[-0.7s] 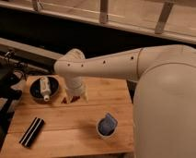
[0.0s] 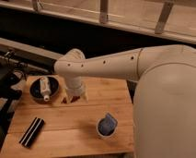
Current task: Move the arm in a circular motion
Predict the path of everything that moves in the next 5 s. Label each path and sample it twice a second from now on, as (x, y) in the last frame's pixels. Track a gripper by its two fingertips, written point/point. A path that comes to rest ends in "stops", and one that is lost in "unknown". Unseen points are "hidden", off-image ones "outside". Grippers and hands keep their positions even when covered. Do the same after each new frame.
robot's right gripper: (68, 103)/(87, 101) (68, 103)/(88, 101) (68, 103)/(88, 101) (69, 103)/(88, 100) (69, 103)/(88, 100) (70, 103)/(89, 100) (71, 104)/(90, 100) (76, 95)/(95, 93) (93, 89)/(111, 88) (86, 90)/(104, 87) (79, 91)/(97, 88)

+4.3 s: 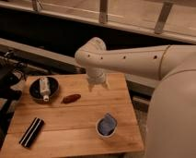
robot's right gripper: (90, 90)/(109, 88) (81, 92)/(99, 88) (81, 90)/(99, 86) (79, 90)/(97, 87) (78, 91)/(97, 87) (78, 90)/(96, 86) (78, 90)/(96, 86) (80, 87)/(98, 85) (101, 80)/(119, 83) (104, 84)/(122, 88) (90, 85)/(108, 87)

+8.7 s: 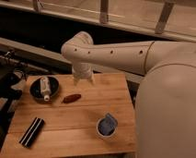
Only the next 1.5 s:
robot's right gripper: (75, 84)/(94, 83) (77, 83)/(96, 83) (87, 75)/(103, 77) (97, 73)/(112, 80)

